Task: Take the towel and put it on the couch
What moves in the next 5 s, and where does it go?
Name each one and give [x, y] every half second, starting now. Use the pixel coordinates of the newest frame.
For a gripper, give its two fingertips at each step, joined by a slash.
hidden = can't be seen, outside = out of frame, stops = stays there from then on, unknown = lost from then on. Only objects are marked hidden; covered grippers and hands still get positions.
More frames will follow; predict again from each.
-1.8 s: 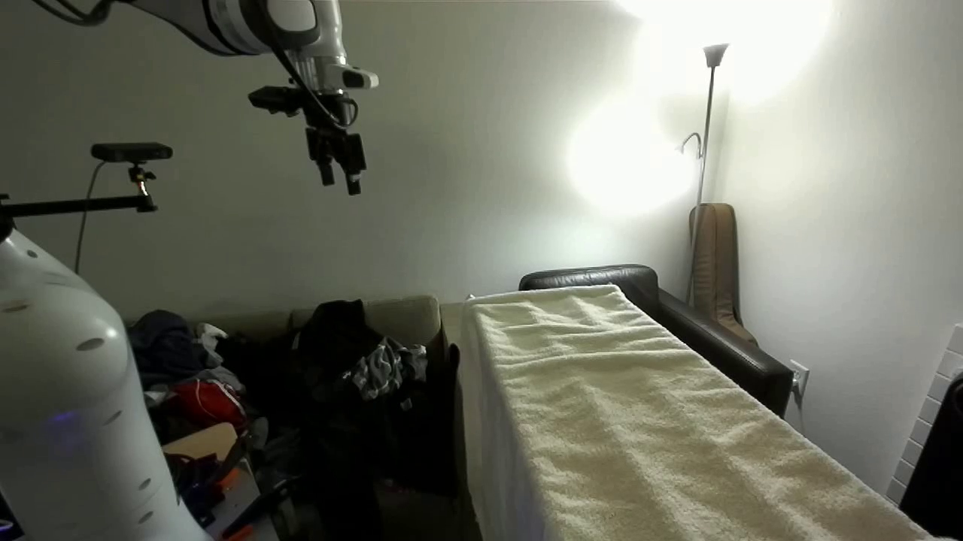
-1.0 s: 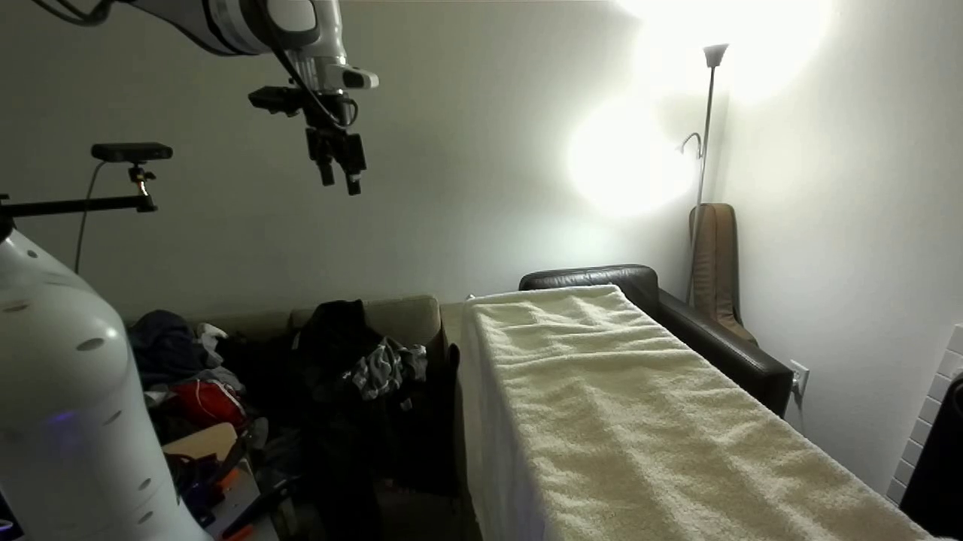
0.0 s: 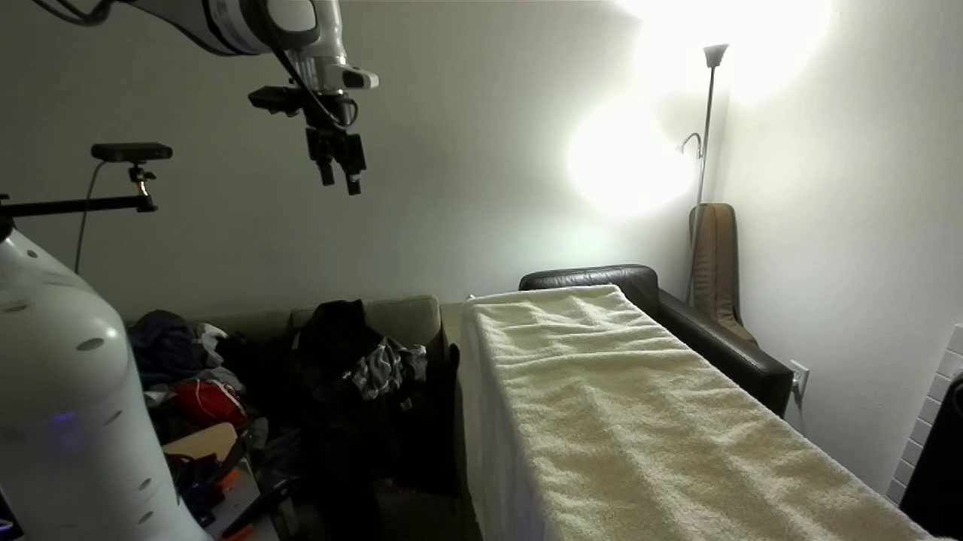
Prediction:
gripper: [354, 194]/[331, 186] [354, 194]/[331, 186] [363, 195]/[341, 186] [386, 193]/[366, 184] [400, 199]/[384, 190] [412, 218]/[397, 208] [417, 235]/[396, 230] [441, 252]/[420, 244] [466, 262]/[444, 251] [474, 266]/[451, 254] [521, 303]/[493, 285]

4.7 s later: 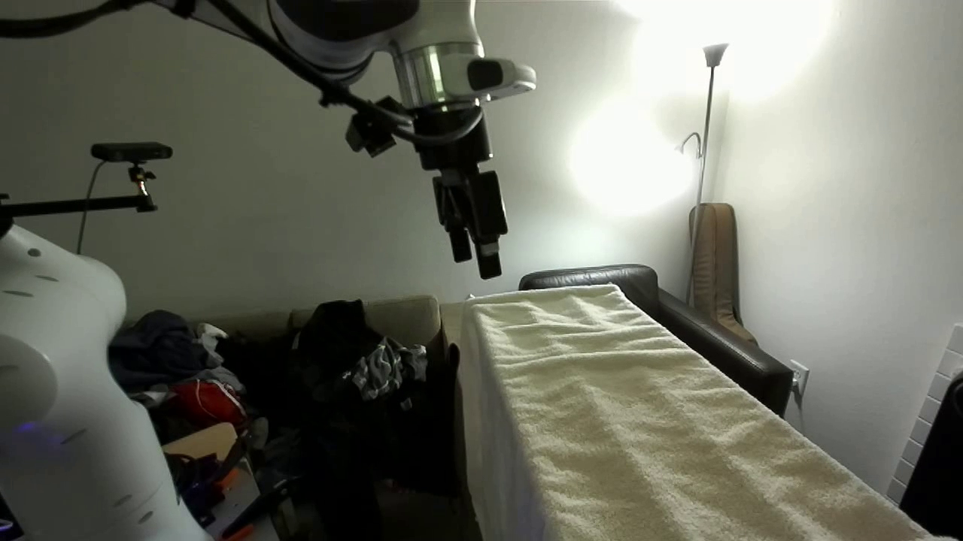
gripper: [489, 275]/[464, 262] [531, 317]/[503, 297] [543, 355]/[517, 327] [555, 383]/[526, 352] [572, 407]/[538, 374] [579, 421]/[544, 388] [574, 440]/[541, 404] [576, 447]/[544, 413] [574, 448]/[550, 424] [565, 442]/[557, 435] [559, 437]/[556, 433]

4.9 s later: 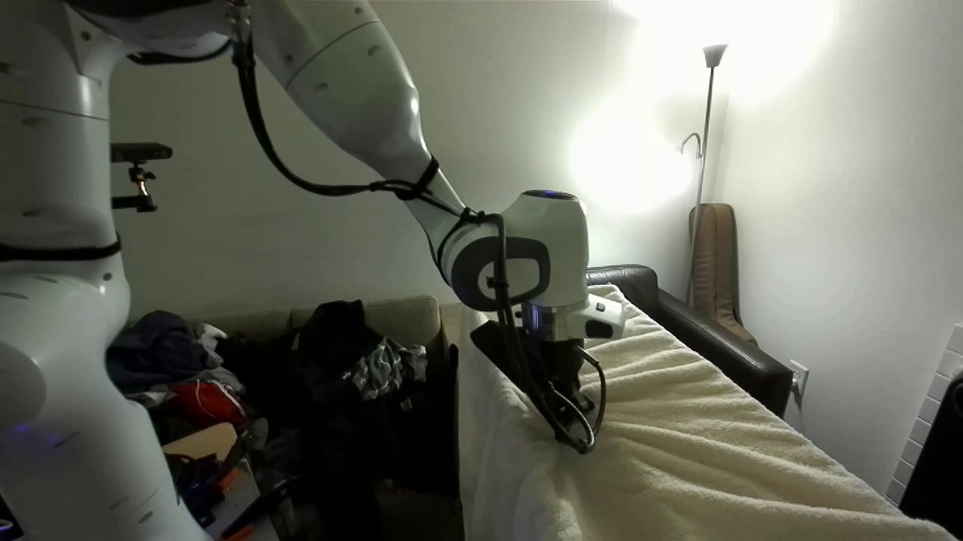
cream white towel: [638, 437] [637, 433] [633, 424] [625, 411] [611, 376] [597, 341] [592, 317] [584, 292] [571, 259] [562, 240] [552, 230]
gripper: [560, 438]/[556, 434] [553, 397]/[549, 394] [548, 333]/[545, 331] [551, 289]/[548, 287] [562, 221]/[558, 221] [563, 166]/[559, 166] [560, 133]/[556, 134] [561, 96]/[557, 97] [543, 54]/[539, 55] [531, 35]/[527, 37] [515, 21]/[511, 23]

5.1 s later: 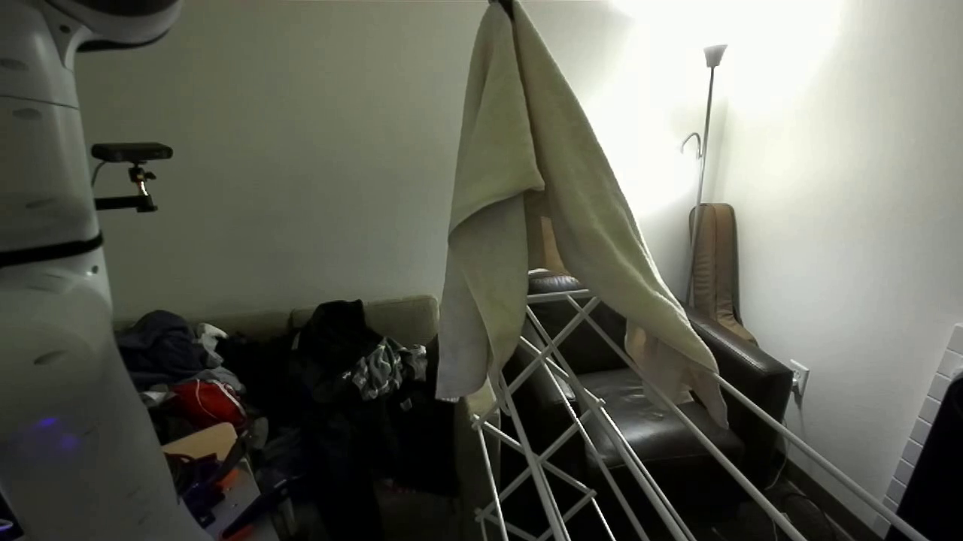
cream white towel: [549, 227] [532, 237] [510, 257] [486, 292] [470, 316] [457, 337] [443, 358] [479, 367] [522, 375] [519, 367] [533, 355]
gripper: [509, 20]/[505, 22] [474, 45]/[470, 47] [440, 77]/[436, 78] [412, 115]/[407, 115] [368, 175]/[364, 175] [319, 232]/[314, 231] [289, 255]/[284, 253] [319, 315]/[314, 314] [409, 331]/[405, 331] [473, 256]/[468, 256] [539, 198]/[534, 199]

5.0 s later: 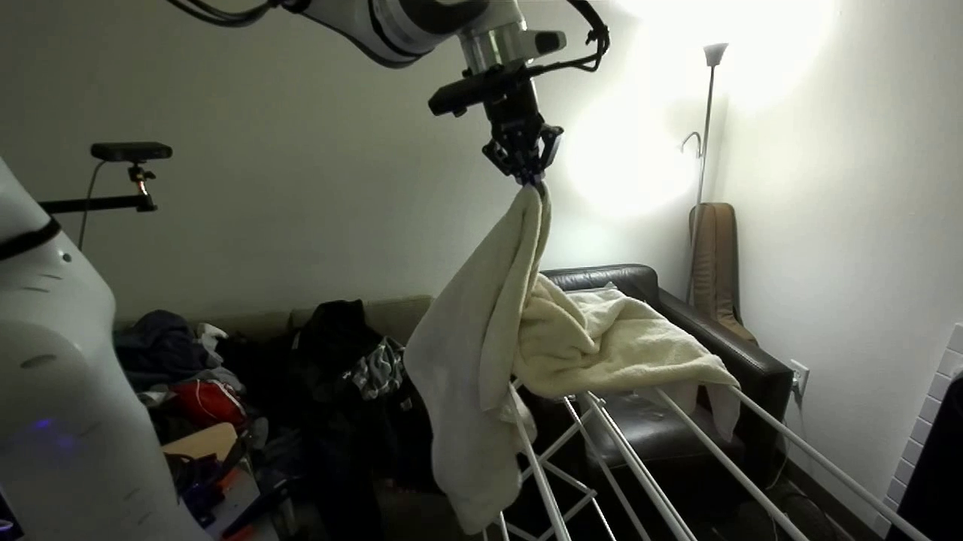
cream white towel: [533, 355] [562, 337] [596, 337] [591, 369] [587, 401] [587, 407] [587, 413] stops
gripper: [539, 198]/[534, 199] [618, 160]/[612, 161] [723, 154]/[717, 154] [726, 228]/[720, 228] [670, 284]/[665, 282] [653, 324]/[635, 316] [637, 353]/[597, 333] [611, 341]/[567, 320] [558, 351]/[531, 327] [544, 356]/[529, 331] [529, 384]/[518, 357]

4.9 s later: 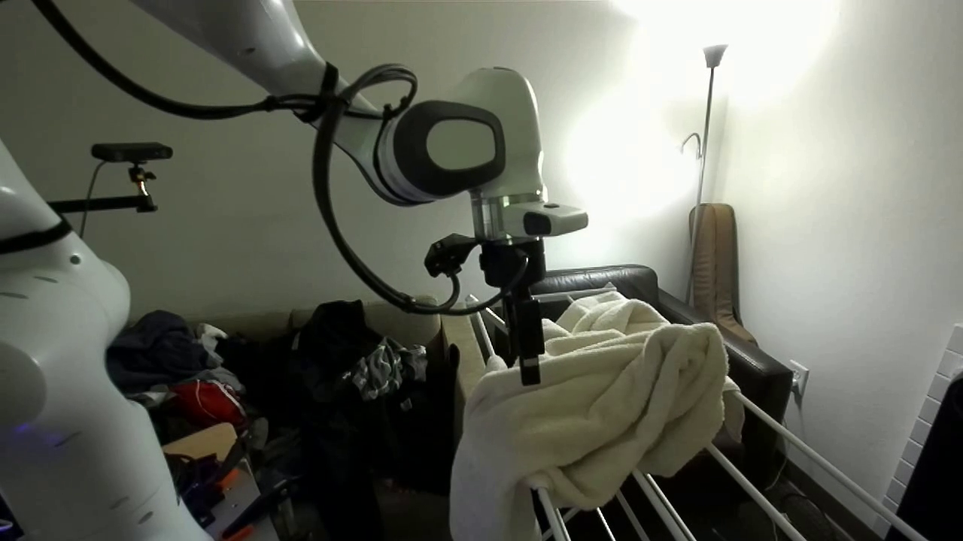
cream white towel: [587, 416] [587, 416] [587, 416] [587, 416] [582, 415] [570, 406] [572, 378] [593, 364] [615, 365] [632, 376] [635, 388]
gripper: [531, 381]/[519, 354] [525, 395]/[513, 366] [527, 407]/[505, 377] [520, 414]/[501, 392] [510, 404]/[503, 397] [499, 355]/[495, 353] [519, 271]/[515, 268] [583, 229]/[580, 226] [649, 231]/[644, 229] [699, 268]/[694, 266] [713, 317]/[703, 313]

